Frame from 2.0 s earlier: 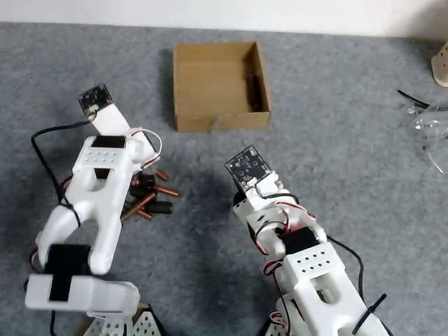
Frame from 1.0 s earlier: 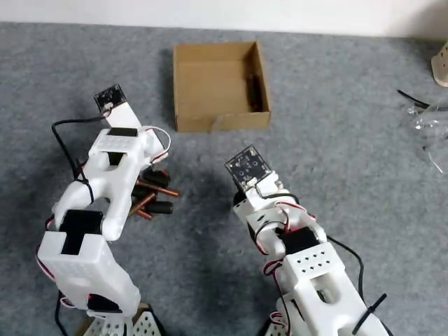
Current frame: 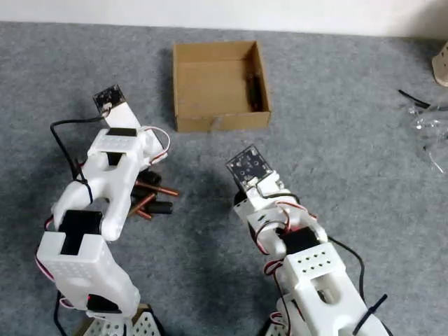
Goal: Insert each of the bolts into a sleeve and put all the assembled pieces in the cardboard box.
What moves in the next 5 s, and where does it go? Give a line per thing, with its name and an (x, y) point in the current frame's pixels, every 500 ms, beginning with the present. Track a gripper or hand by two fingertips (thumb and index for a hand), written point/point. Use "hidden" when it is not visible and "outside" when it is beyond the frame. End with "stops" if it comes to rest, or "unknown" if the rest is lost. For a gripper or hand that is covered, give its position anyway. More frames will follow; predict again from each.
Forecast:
copper bolt: hidden (142, 158) hidden (118, 141) (123, 154) (141, 154) (167, 150) (183, 153) (187, 155) (190, 157) (193, 159)
black sleeve: hidden hidden hidden hidden (247, 183) (248, 182) (230, 188) (221, 189) (214, 190) stops
black sleeve: (149, 177) (147, 175) (158, 173) (162, 171) (162, 171) (162, 171) hidden hidden (162, 171) stops
left gripper: (141, 166)/(149, 160) (130, 153)/(139, 149) (117, 139)/(126, 135) (112, 136)/(122, 133) (117, 149)/(127, 146) (135, 150)/(147, 148) (161, 145)/(172, 144) (176, 148)/(187, 147) (180, 151)/(191, 149) (184, 153)/(194, 151) (186, 154)/(197, 153)
right gripper: (239, 186)/(253, 179) (239, 186)/(253, 179) (240, 186)/(254, 179) (241, 187)/(255, 181) (241, 190)/(255, 182) (241, 187)/(255, 179) (223, 194)/(237, 185) (214, 195)/(228, 185) (207, 195)/(221, 184) stops

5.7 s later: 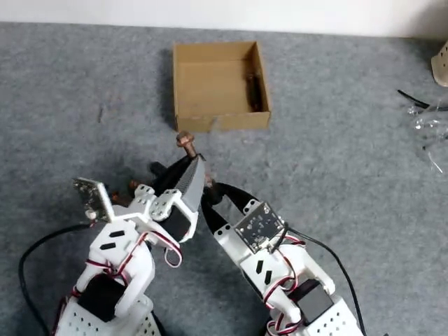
copper bolt: (197, 162) (200, 165) (207, 176) (213, 187) (223, 192) (227, 188) (231, 187) (237, 183) hidden hidden hidden
black sleeve: (212, 190) (212, 190) (213, 190) (214, 189) (219, 186) (224, 184) (228, 182) (234, 178) hidden hidden hidden
left gripper: (190, 156)/(200, 155) (193, 160)/(204, 158) (197, 165)/(215, 165) (186, 163)/(219, 163) (168, 152)/(202, 149) (157, 148)/(179, 147) (143, 148)/(148, 149) (144, 153)/(148, 154) stops
right gripper: (204, 195)/(218, 184) (205, 196)/(220, 184) (206, 196)/(221, 185) (208, 194)/(222, 183) (212, 190)/(226, 180) (217, 188)/(231, 178) (221, 187)/(235, 177) (229, 165)/(243, 156) (236, 123)/(250, 117) (243, 81)/(256, 78) (241, 89)/(254, 85)
hand on the right: outside outside outside outside outside outside outside outside outside (317, 334)/(330, 310) (294, 329)/(310, 295)

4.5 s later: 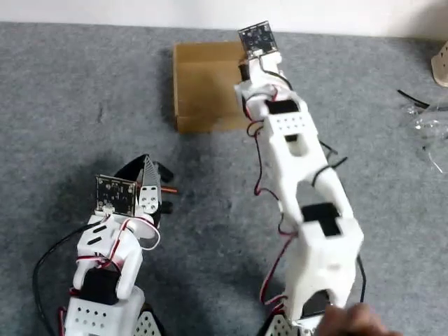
left gripper: (144, 155)/(148, 155) (144, 155)/(148, 155) (144, 155)/(148, 155) (144, 155)/(148, 155) (144, 155)/(148, 155) (145, 156)/(149, 156) (144, 156)/(149, 156) (113, 151)/(117, 152) (72, 153)/(76, 154) (46, 162)/(50, 162) (46, 162)/(50, 162)
right gripper: (243, 81)/(256, 78) (241, 89)/(254, 85) (236, 92)/(253, 88) (236, 86)/(256, 81) (240, 76)/(262, 72) (251, 60)/(275, 57) (267, 28)/(297, 43) (231, 81)/(260, 81) (185, 146)/(208, 130) (159, 177)/(176, 162) (155, 181)/(171, 166)
hand on the right: (317, 334)/(330, 310) (294, 329)/(310, 295) (287, 327)/(292, 303) (318, 332)/(322, 321) outside outside outside outside outside outside outside

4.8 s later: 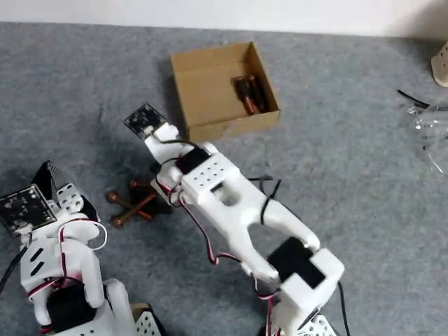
black sleeve: (162, 171) hidden hidden hidden hidden hidden (241, 130) (277, 174) (292, 192) (287, 198) (285, 199)
left gripper: (46, 162)/(50, 162) (46, 162)/(50, 162) (46, 162)/(50, 162) (46, 162)/(50, 162) (62, 162)/(66, 163) (77, 162)/(81, 163) (92, 162)/(97, 163) (94, 168)/(99, 168) (99, 185)/(105, 185) (106, 196)/(118, 191) (121, 199)/(144, 188)
right gripper: (158, 181)/(174, 167) (151, 181)/(167, 165) (150, 180)/(164, 166) (152, 179)/(162, 169) (179, 168)/(193, 157) (207, 156)/(223, 145) (234, 145)/(253, 133) (269, 186)/(288, 178) (284, 201)/(302, 195) (280, 205)/(296, 201) (278, 206)/(294, 201)

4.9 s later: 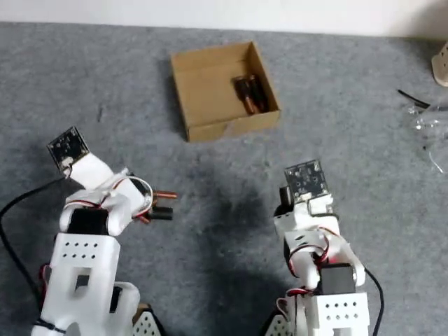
copper bolt: (135, 212) hidden hidden hidden (135, 212) (135, 213) (135, 215) (134, 217) (134, 218) (134, 220) (134, 224)
copper bolt: (127, 207) (127, 207) (127, 207) (127, 207) (127, 207) (127, 207) (127, 210) (126, 212) (125, 213) stops
black sleeve: hidden hidden hidden hidden (141, 200) (141, 200) (142, 203) (142, 205) (142, 207) (142, 209) (143, 212)
left gripper: (118, 197)/(137, 186) (135, 206)/(170, 195) (135, 205)/(168, 194) (134, 205)/(166, 193) (134, 204)/(164, 192) (134, 204)/(164, 193) (136, 206)/(164, 196) (137, 207)/(164, 198) (135, 205)/(164, 196) (137, 209)/(164, 201) (136, 210)/(164, 201)

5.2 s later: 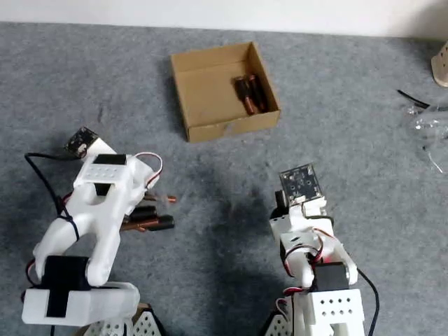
black sleeve: (281, 203) (281, 203) (281, 203) (281, 203) (281, 203) (282, 202) (282, 200) (282, 200) (282, 200) (280, 200) (268, 201)
copper bolt: (151, 197) (149, 204) (149, 204) (149, 204) (149, 203) (146, 181) (136, 145) (115, 147) (94, 148) (88, 180) (108, 193)
copper bolt: (134, 225) (133, 232) (134, 239) stops
left gripper: (136, 211)/(165, 201) (137, 214)/(164, 207) (138, 213)/(164, 204) (139, 212)/(160, 203) (141, 204)/(149, 197) (137, 180)/(145, 174) (128, 143)/(138, 137) (107, 142)/(118, 136) (86, 142)/(99, 135) (80, 172)/(94, 166) (101, 184)/(114, 179)
right gripper: (275, 209)/(290, 204) (275, 209)/(290, 204) (275, 209)/(290, 204) (275, 209)/(290, 204) (275, 209)/(290, 204) (275, 208)/(290, 204) (275, 206)/(290, 202) (275, 206)/(290, 202) (275, 206)/(290, 202) (273, 206)/(288, 202) (261, 208)/(277, 203)

